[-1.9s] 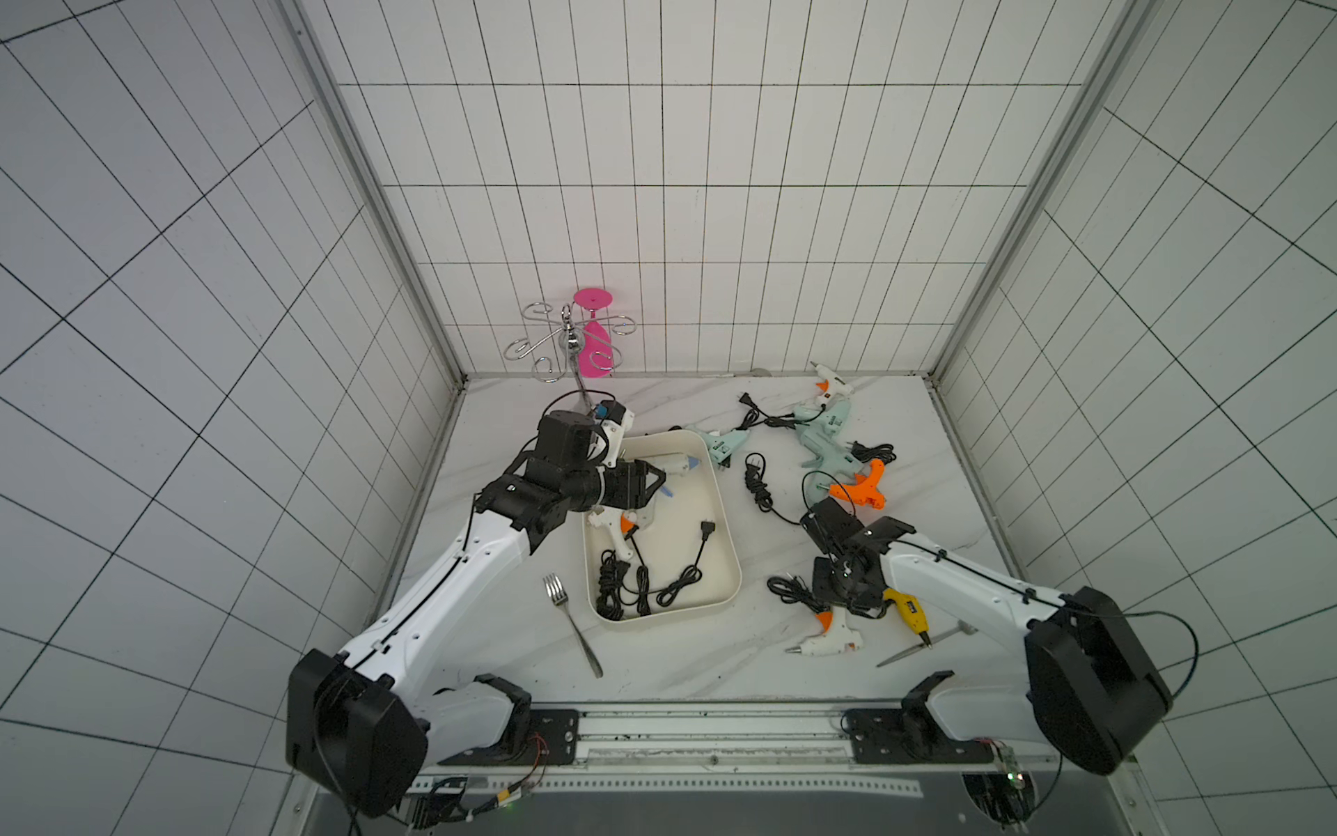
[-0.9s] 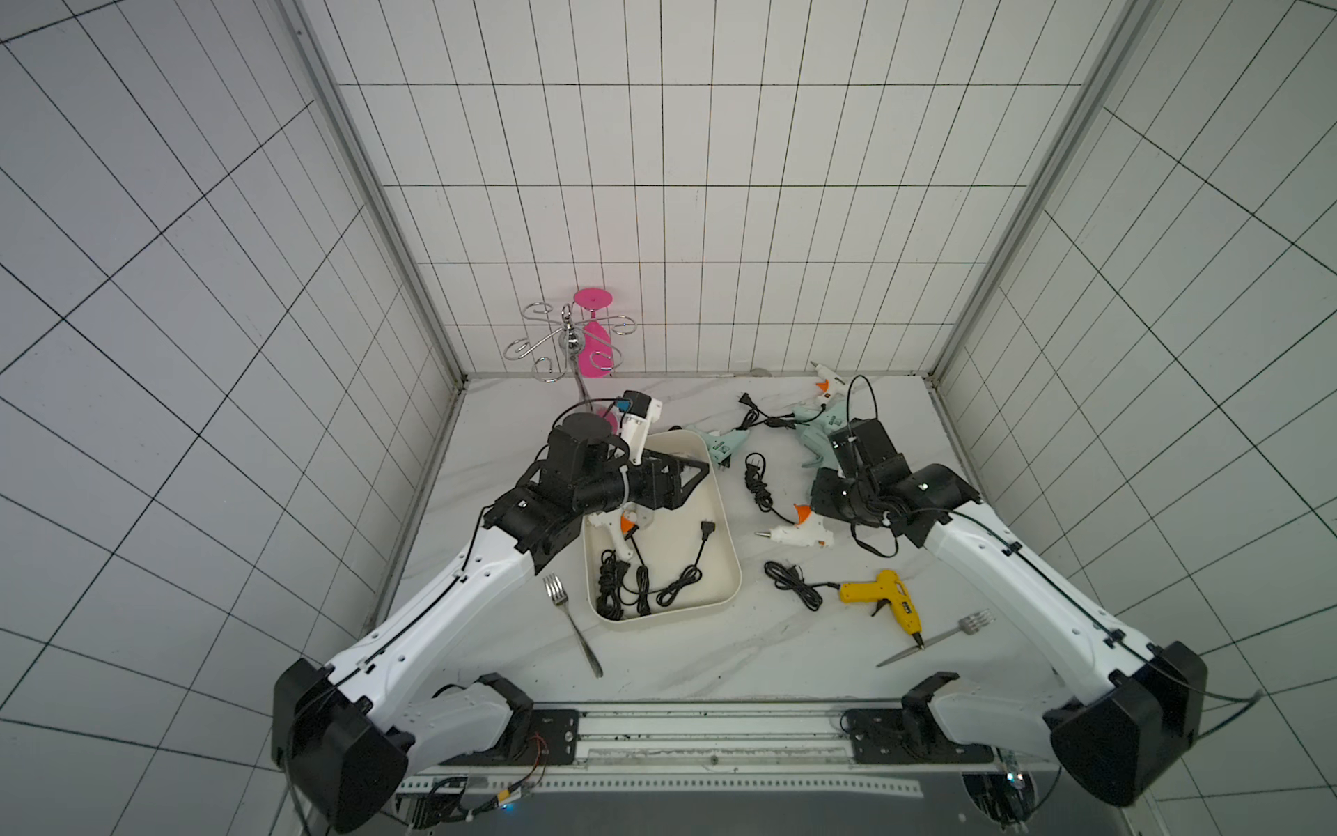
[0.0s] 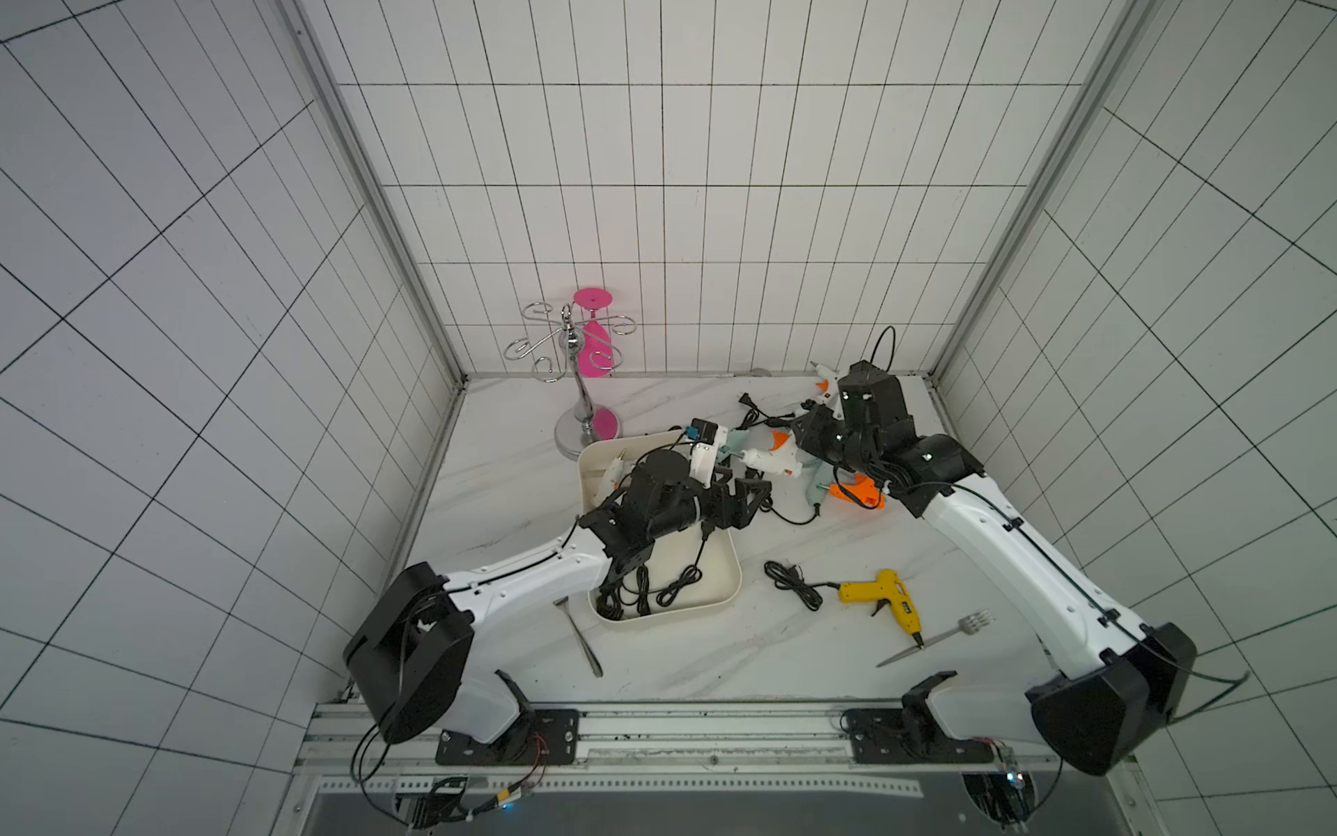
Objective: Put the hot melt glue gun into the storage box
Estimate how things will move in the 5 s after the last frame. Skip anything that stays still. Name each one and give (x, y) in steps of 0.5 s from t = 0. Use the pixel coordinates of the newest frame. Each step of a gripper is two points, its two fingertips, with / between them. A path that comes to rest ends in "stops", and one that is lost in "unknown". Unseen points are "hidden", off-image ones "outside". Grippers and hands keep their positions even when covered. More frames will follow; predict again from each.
white glue gun with orange trigger: (785, 454) (782, 454) (761, 458) (728, 480) (720, 513) (714, 511) (701, 494) (671, 483) (636, 505) (645, 547) (650, 558)
robot's left gripper: (732, 473)/(769, 486) (767, 455)/(779, 460) (730, 446)/(737, 450) (706, 483)/(712, 487) (703, 507)/(709, 511) (706, 508)/(712, 512) (691, 477)/(719, 490) (582, 438)/(628, 432) (522, 452)/(575, 435) (519, 476)/(573, 458) (520, 485)/(573, 467)
robot's right gripper: (797, 423)/(807, 428) (798, 424)/(807, 430) (791, 443)/(828, 434) (765, 519)/(781, 473) (751, 518)/(758, 480) (742, 516)/(744, 491) (730, 520)/(733, 507) (708, 518)/(714, 507) (652, 504)/(660, 496) (648, 566)/(656, 560) (636, 593)/(657, 576)

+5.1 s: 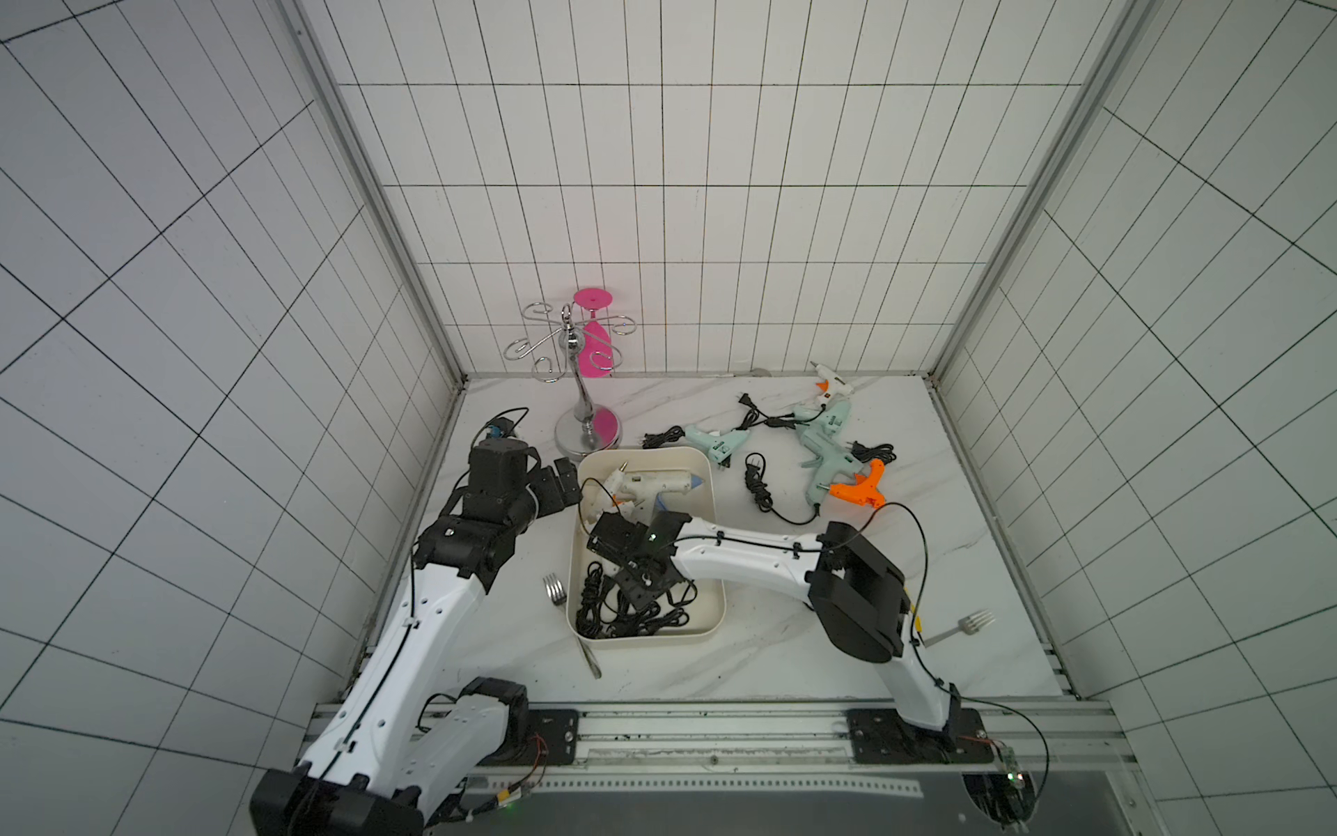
robot's left gripper: (520, 487)/(573, 470) (536, 512)/(587, 496) (568, 535)/(601, 523) (586, 535)/(612, 524) (569, 497)/(604, 484) (572, 497)/(608, 485) (575, 497)/(611, 484) (580, 497)/(616, 485) (585, 499)/(622, 488) (589, 503)/(626, 492) (593, 509)/(630, 499)
robot's right gripper: (636, 592)/(662, 572) (685, 516)/(717, 499) (796, 468)/(829, 470) (821, 470)/(850, 475) (810, 474)/(839, 477) (820, 488)/(848, 494) (838, 485)/(866, 494) (821, 471)/(849, 481) (825, 427)/(853, 437) (830, 395)/(856, 406) (826, 405)/(850, 410)

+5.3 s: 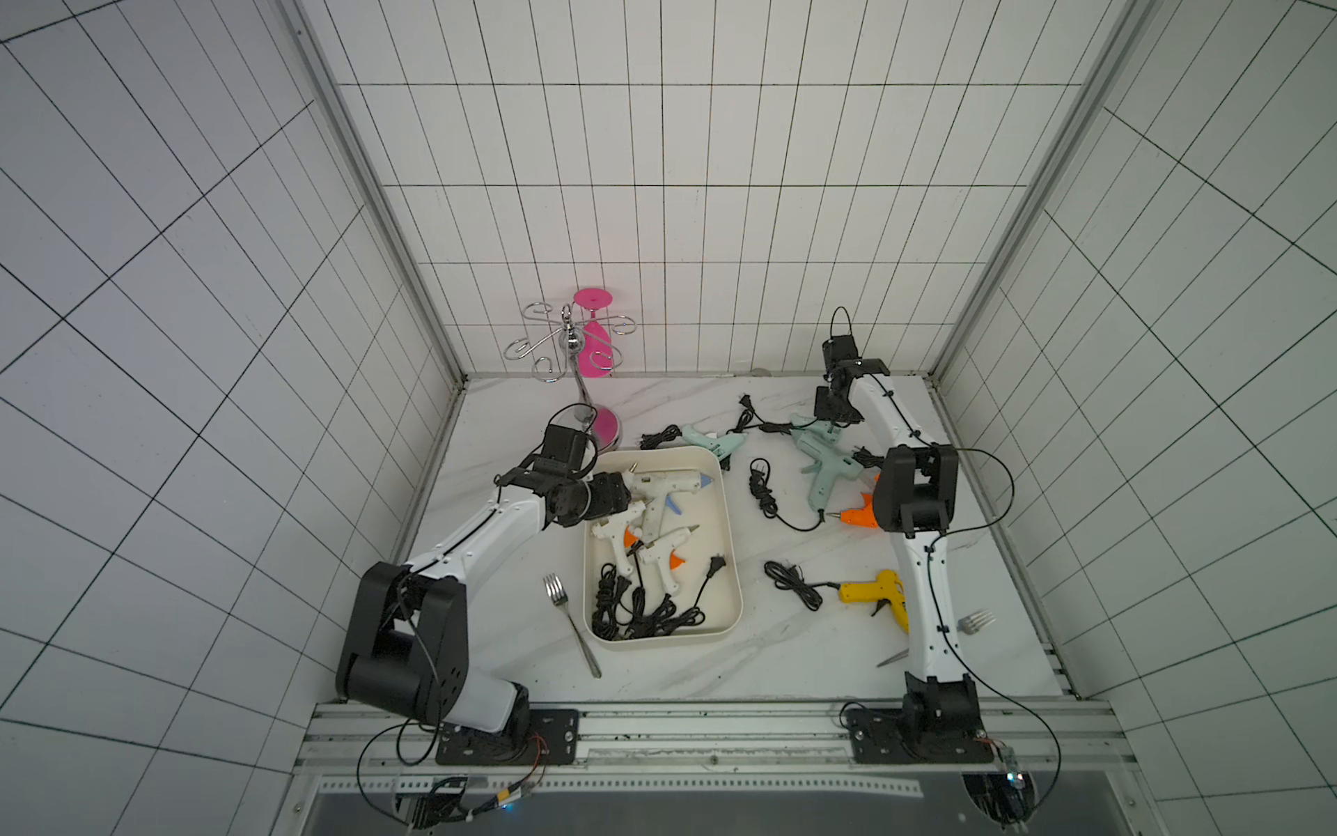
white glue gun with orange label: hidden (827, 420) (827, 420) (828, 419) (829, 418) (840, 360) (771, 382) (731, 426) (729, 443) (666, 435) (629, 529)
large mint glue gun: (827, 464) (827, 495) (827, 508) stops
small mint glue gun: (823, 431) (832, 457) stops
orange glue gun: (867, 508) (888, 538) (894, 550) stops
robot's left gripper: (592, 508)/(628, 498) (594, 510)/(630, 499) (594, 509)/(630, 499) (593, 509)/(629, 499) (594, 509)/(629, 499) (610, 467)/(648, 461) (663, 413)/(703, 424) (694, 397)/(734, 413) (721, 406)/(733, 413) (653, 379)/(668, 390) (620, 487)/(635, 497)
robot's right gripper: (827, 416)/(845, 418) (834, 445)/(863, 448) (812, 443)/(840, 449) (817, 437)/(844, 445) (829, 436)/(840, 441) (845, 379)/(856, 386) (777, 402)/(784, 409) (740, 448)/(745, 455) (735, 453)/(742, 465) (819, 401)/(832, 415) (810, 430)/(827, 448)

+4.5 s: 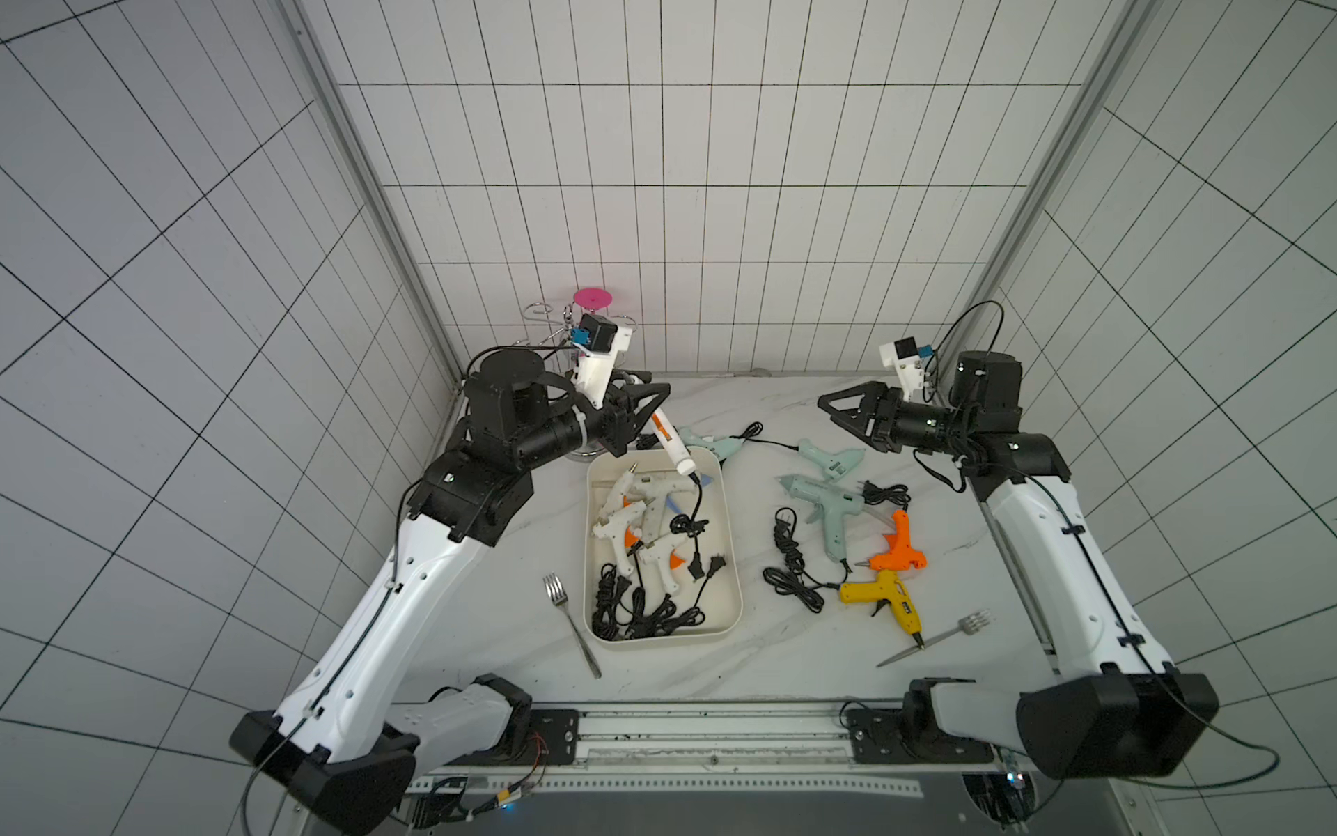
white glue gun with orange label: (666, 435) (629, 529) (629, 570) (631, 599) (634, 596) (638, 607) (639, 607) (636, 601) stops
large mint glue gun: (827, 508) (827, 508) (827, 508) (827, 508) (827, 508) (827, 508) (827, 508) (828, 506) (828, 489) (810, 431) (772, 426)
robot's left gripper: (653, 379)/(668, 389) (620, 487)/(635, 497) (628, 542)/(639, 556) (624, 549)/(642, 575) (634, 531)/(654, 550) (664, 611)/(666, 613) (664, 616)/(672, 620) (654, 505)/(691, 519) (651, 454)/(695, 468) (686, 417)/(726, 436) (727, 404)/(761, 430)
robot's right gripper: (819, 401)/(832, 415) (810, 430)/(827, 448) (820, 462)/(847, 480) (832, 502)/(868, 515) (829, 522)/(864, 531) (829, 526)/(864, 534) (823, 534)/(857, 539) (822, 542)/(851, 545) (828, 526)/(845, 530) (801, 464)/(811, 472) (762, 471)/(766, 477)

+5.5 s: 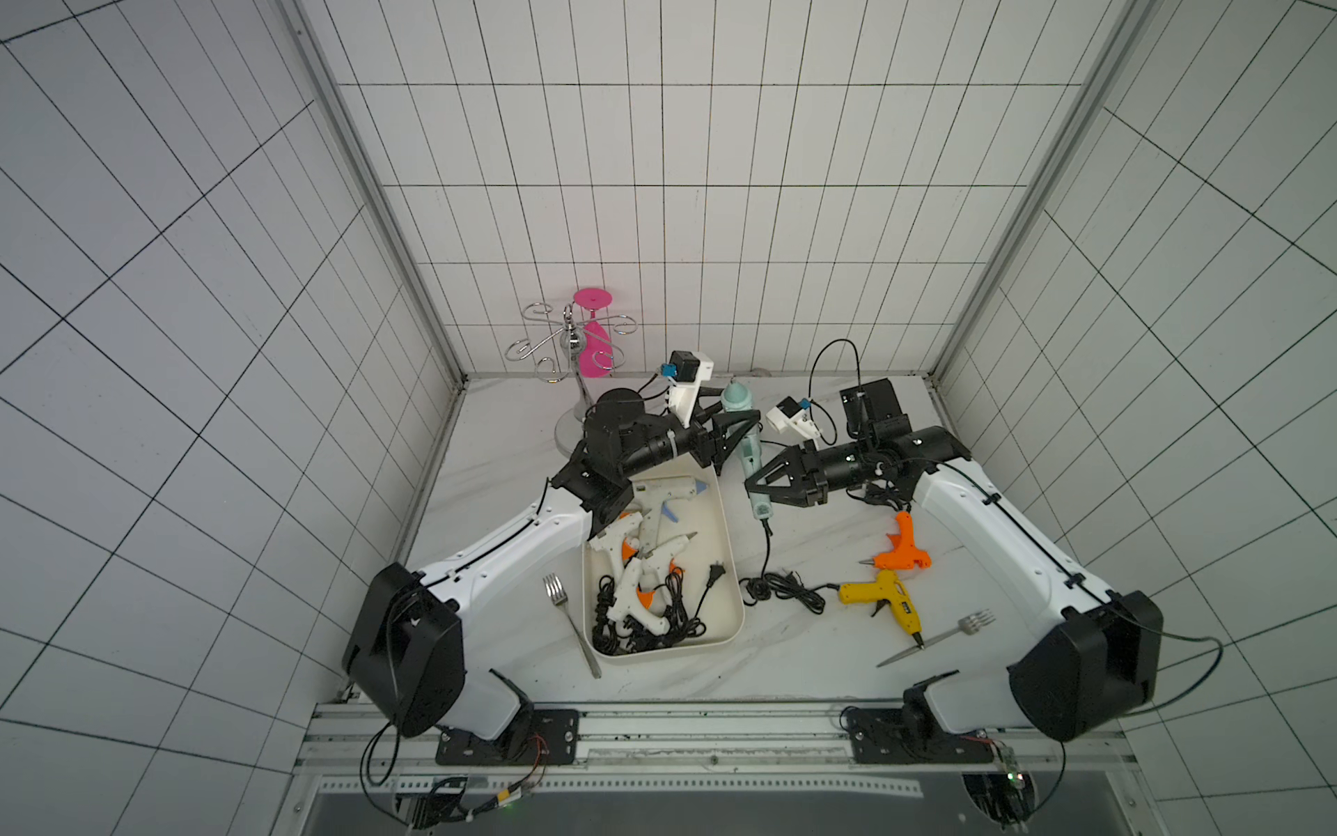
large mint glue gun: (746, 441) (732, 432) (685, 434) (648, 488) (652, 523) stops
robot's left gripper: (736, 394)/(757, 414) (740, 403)/(753, 416) (664, 360)/(685, 379) (640, 450)/(658, 467) (663, 483)/(675, 502) (670, 473)/(678, 492) (672, 479)/(680, 499) (676, 449)/(706, 492) (638, 476)/(675, 503) (630, 487)/(669, 512) (626, 455)/(673, 480)
robot's right gripper: (746, 487)/(748, 493) (786, 445)/(791, 460) (838, 434)/(851, 453) (833, 451)/(848, 473) (830, 469)/(847, 492) (829, 479)/(847, 501) (847, 476)/(874, 495) (855, 456)/(886, 472) (852, 462)/(883, 475) (844, 456)/(874, 469) (840, 453)/(870, 465)

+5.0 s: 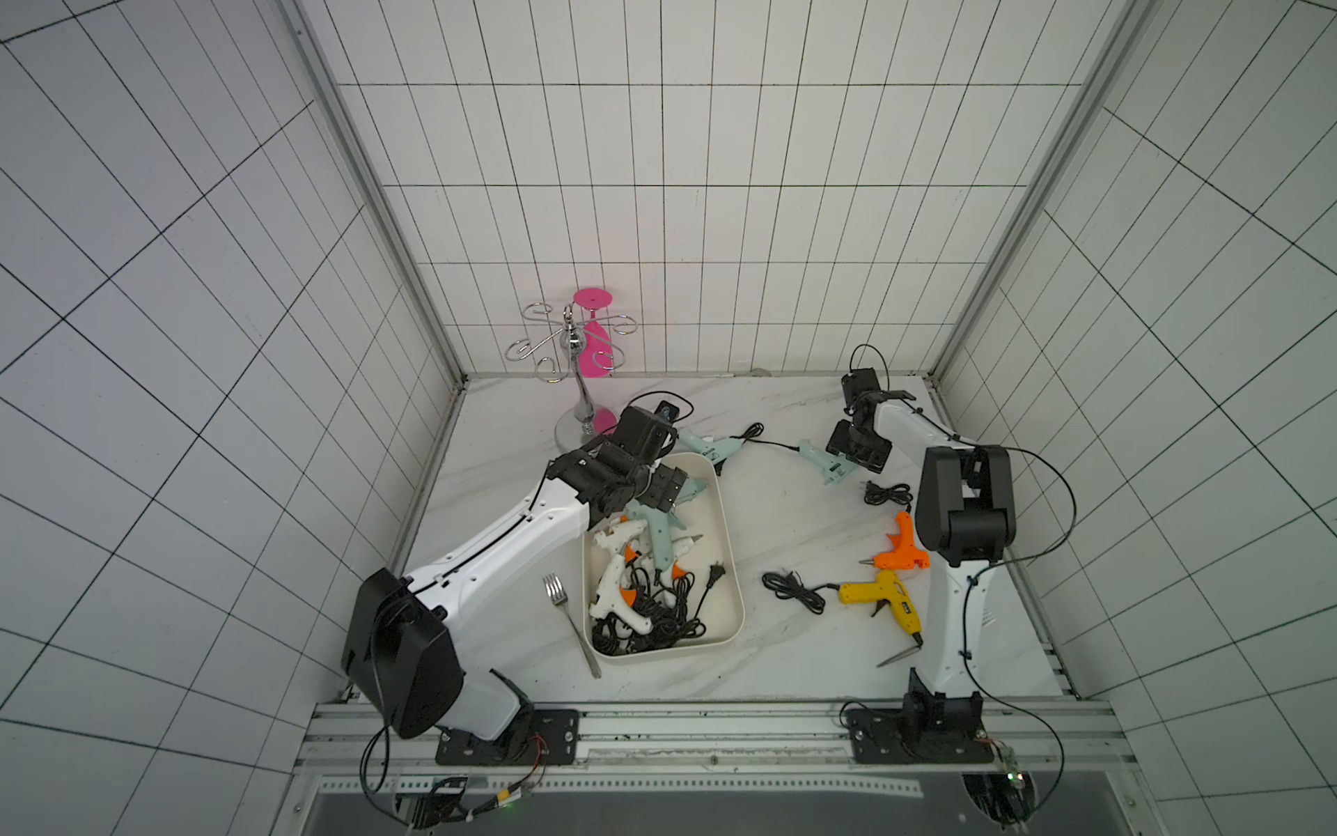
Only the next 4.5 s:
small mint glue gun: (831, 462) (831, 474) (836, 476) (843, 471) (846, 485) (843, 492) (839, 497) (827, 470) (719, 441) (710, 470)
robot's left gripper: (626, 455)/(673, 480) (626, 456)/(672, 482) (678, 460)/(716, 504) (758, 445)/(783, 501) (791, 450)/(815, 509) (811, 476)/(830, 530) (804, 493)/(812, 513) (794, 488)/(804, 509) (715, 468)/(728, 479) (718, 492)/(722, 494)
robot's right gripper: (840, 453)/(870, 465) (837, 460)/(856, 467) (851, 440)/(868, 445) (849, 423)/(870, 425) (845, 446)/(866, 445) (827, 455)/(847, 454) (820, 461)/(840, 460) (874, 422)/(919, 437) (843, 440)/(879, 455) (770, 484)/(796, 460)

